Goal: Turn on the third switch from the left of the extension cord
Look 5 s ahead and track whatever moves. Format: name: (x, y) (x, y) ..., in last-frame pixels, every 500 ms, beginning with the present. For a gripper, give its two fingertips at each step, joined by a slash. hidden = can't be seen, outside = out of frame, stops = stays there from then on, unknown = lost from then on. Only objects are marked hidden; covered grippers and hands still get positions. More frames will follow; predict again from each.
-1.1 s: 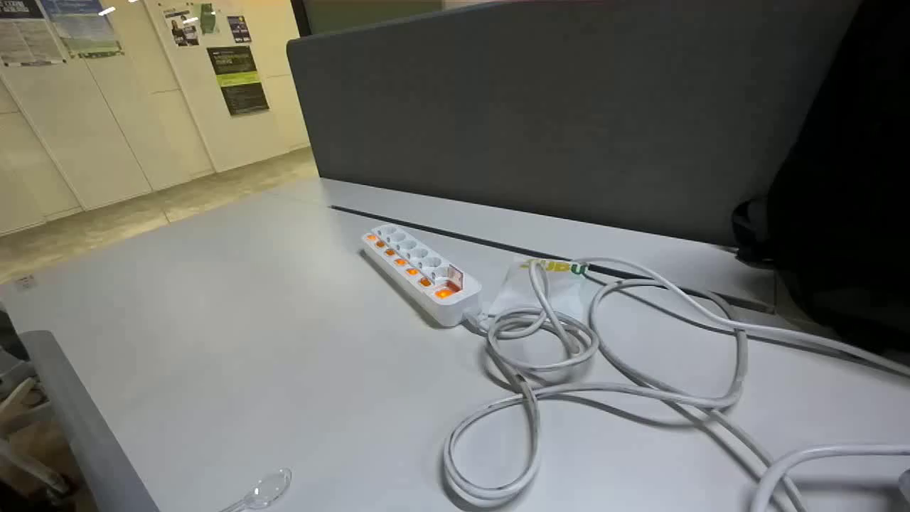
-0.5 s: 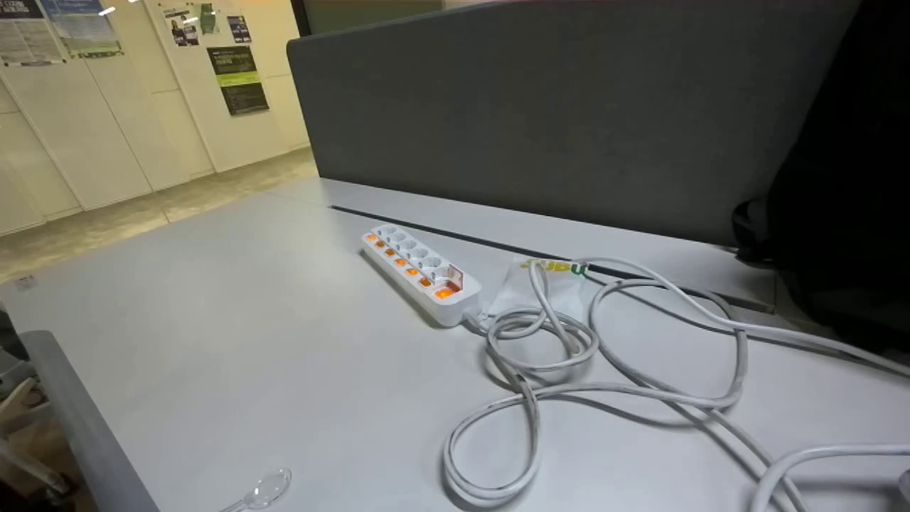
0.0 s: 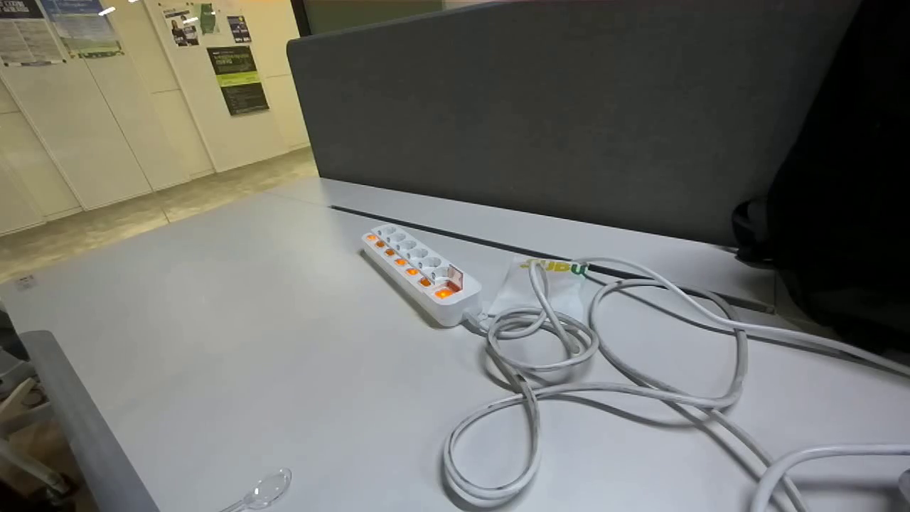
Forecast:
gripper: outside outside (321, 55)/(302, 62) (358, 141)/(356, 141) (347, 178)/(347, 177) (354, 177)/(353, 177) (374, 200)/(374, 200) (383, 223)/(383, 223) (374, 239)/(374, 239) (381, 247)/(381, 247) (384, 250)/(384, 250)

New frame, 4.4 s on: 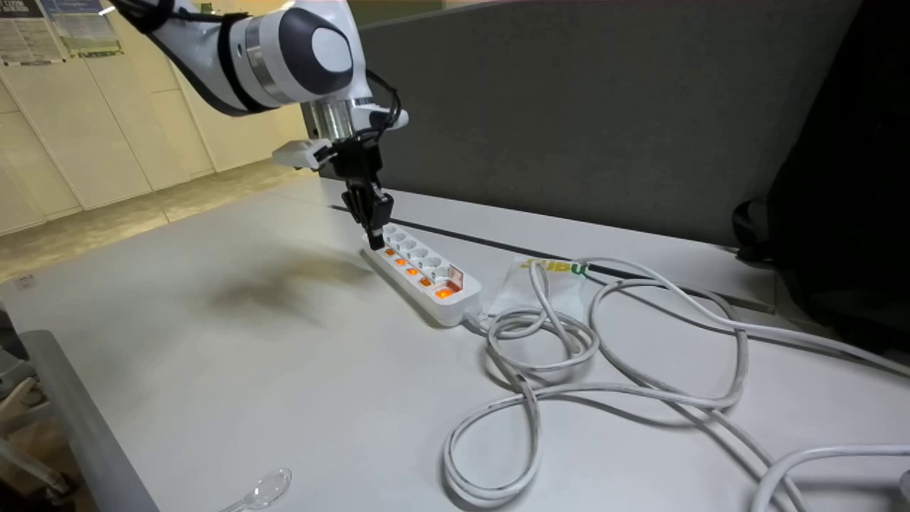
gripper: (379, 247)/(379, 247) (384, 248)/(384, 248) (386, 253)/(385, 253) (388, 253)/(388, 252) (389, 255)/(389, 255) (391, 256)/(390, 256) (387, 244)/(386, 244) (383, 219)/(382, 219) (387, 235)/(387, 235) (388, 243)/(388, 243) (386, 245)/(386, 245)

